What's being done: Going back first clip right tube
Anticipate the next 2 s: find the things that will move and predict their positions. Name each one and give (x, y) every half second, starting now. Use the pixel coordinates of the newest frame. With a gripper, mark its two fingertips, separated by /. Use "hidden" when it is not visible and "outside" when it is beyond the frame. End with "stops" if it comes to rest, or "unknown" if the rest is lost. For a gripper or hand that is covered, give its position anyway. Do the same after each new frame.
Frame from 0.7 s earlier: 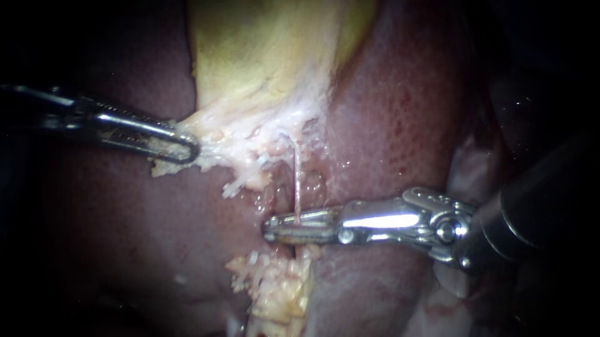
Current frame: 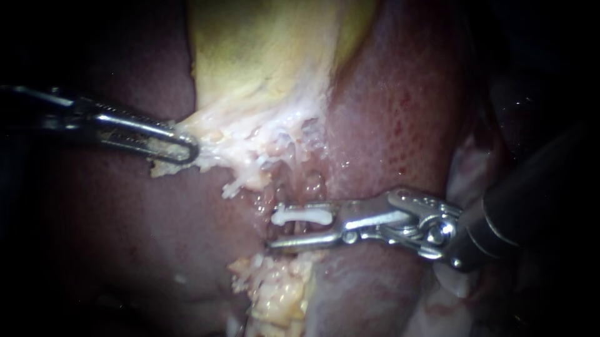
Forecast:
left gripper: (199, 150)/(196, 155) (197, 150)/(194, 155) (196, 150)/(193, 156) (200, 153)/(197, 159) (208, 158)/(205, 164)
right gripper: (277, 208)/(267, 245) (297, 198)/(291, 242) (322, 188)/(319, 238) (351, 174)/(353, 230) (364, 164)/(367, 223)

